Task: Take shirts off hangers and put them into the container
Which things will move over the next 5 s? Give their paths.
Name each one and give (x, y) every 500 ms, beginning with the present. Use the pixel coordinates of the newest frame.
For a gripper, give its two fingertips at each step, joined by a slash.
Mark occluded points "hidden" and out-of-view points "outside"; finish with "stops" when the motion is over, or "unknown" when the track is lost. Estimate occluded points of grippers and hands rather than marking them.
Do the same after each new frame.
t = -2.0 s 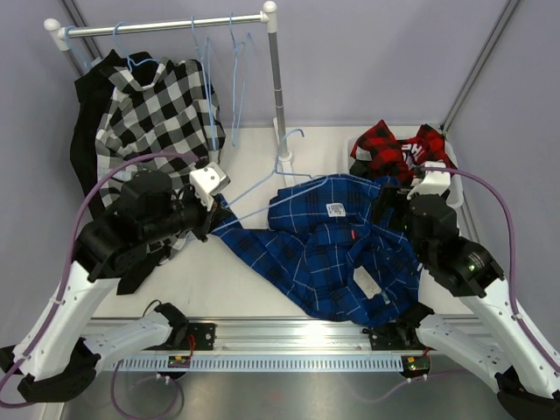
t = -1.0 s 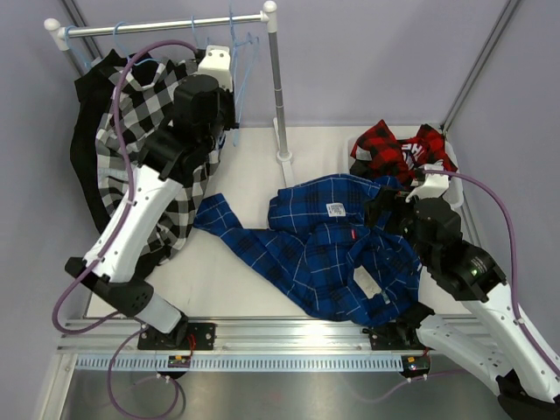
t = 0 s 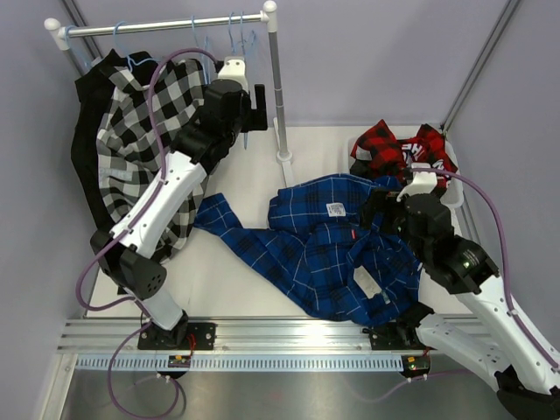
blue plaid shirt: (328, 248) (322, 248) (317, 248) (311, 248) (380, 126) (437, 99) (448, 75) (427, 97) (397, 136) (407, 144) (399, 149)
robot's left gripper: (229, 111)/(260, 111) (171, 124)/(211, 125) (170, 169)/(208, 172) (167, 169)/(205, 173) (166, 166)/(205, 170) (164, 167)/(203, 171) (169, 167)/(207, 172) (173, 169)/(211, 174) (177, 172)/(215, 177) stops
robot's right gripper: (359, 207)/(392, 207) (369, 223)/(402, 231) (343, 237)/(370, 247) (346, 232)/(346, 232) (415, 61)/(415, 61) outside outside (472, 11)/(472, 11) (430, 100)/(430, 100) (470, 134)/(470, 134) (432, 173)/(432, 173)

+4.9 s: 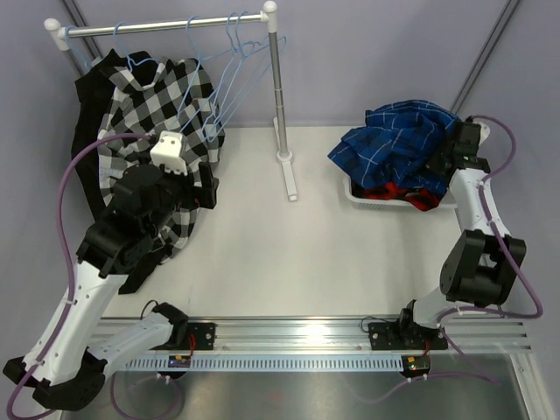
blue plaid shirt: (399, 149) (396, 154) (401, 155) (403, 156) (401, 157) (397, 160) stops
robot's left gripper: (181, 174)/(217, 180) (184, 174)/(220, 180) (185, 174)/(221, 181) (186, 176)/(222, 183) (187, 181)/(222, 188) (187, 181)/(222, 188) (184, 181)/(220, 189) (172, 182)/(209, 189) (165, 183)/(202, 188) (168, 190)/(205, 195) (174, 197)/(210, 202)
robot's right gripper: (435, 167)/(435, 167) (424, 193)/(424, 193) (433, 143)/(458, 156) (429, 102)/(456, 113) (428, 126)/(428, 126) (402, 163)/(402, 163) (396, 180)/(397, 181) (412, 134)/(440, 144) (437, 105)/(471, 117) (433, 107)/(463, 118) (420, 133)/(447, 143)

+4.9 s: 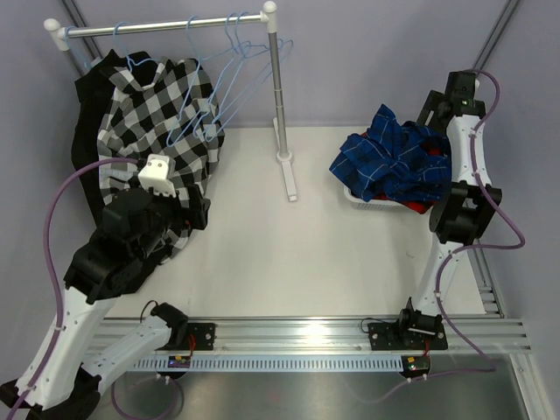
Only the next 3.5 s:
blue plaid shirt: (401, 161) (400, 161) (398, 161) (394, 163) (388, 163) (391, 162) (395, 161) (397, 161)
robot's left gripper: (173, 195)/(209, 200) (177, 197)/(212, 202) (180, 197)/(215, 202) (181, 197)/(216, 202) (180, 197)/(216, 202) (172, 191)/(209, 196) (145, 190)/(185, 192) (127, 205)/(168, 204)
robot's right gripper: (424, 128)/(451, 137) (421, 139)/(435, 144) (433, 139)/(433, 139) (406, 165)/(406, 165) (393, 175)/(393, 176) (406, 131)/(434, 142) (457, 155)/(500, 166) (444, 194)/(486, 199)

